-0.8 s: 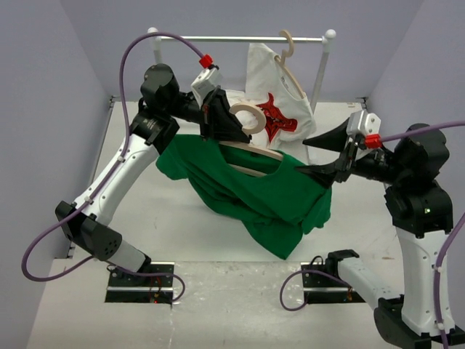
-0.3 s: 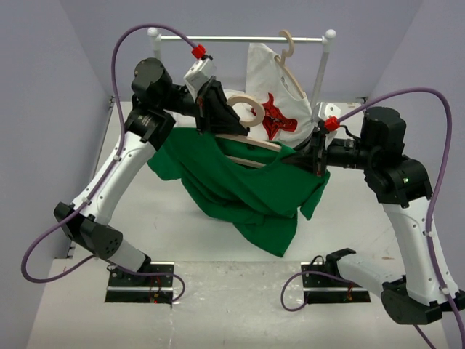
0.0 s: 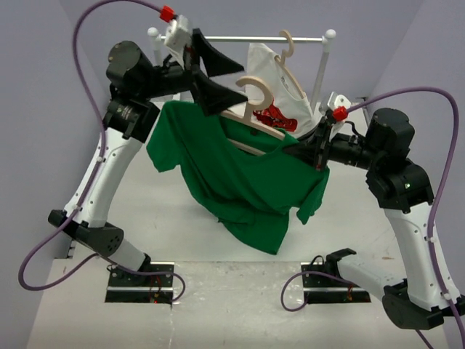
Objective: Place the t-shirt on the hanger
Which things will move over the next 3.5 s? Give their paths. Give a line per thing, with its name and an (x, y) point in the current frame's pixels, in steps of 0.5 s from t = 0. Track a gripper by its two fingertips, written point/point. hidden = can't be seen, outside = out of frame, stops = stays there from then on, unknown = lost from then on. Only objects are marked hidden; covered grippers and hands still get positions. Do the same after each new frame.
green t-shirt: (238, 171) (264, 128) (253, 131) (249, 127) (248, 125) stops
wooden hanger: (246, 127) (277, 69) (254, 87) (257, 74) (252, 75) stops
robot's left gripper: (244, 68)/(247, 96) (116, 85)/(146, 77) (143, 143)/(172, 142) (152, 160)/(180, 163) (152, 163)/(179, 167) (144, 166)/(172, 166) (123, 173)/(151, 164) (117, 179)/(145, 169)
robot's right gripper: (284, 146)/(285, 145) (299, 94)/(300, 94) (265, 114)/(266, 114) (260, 95)/(261, 95) (252, 87)/(253, 87) (246, 98)/(253, 99) (282, 107)/(312, 109) (335, 164)/(367, 169)

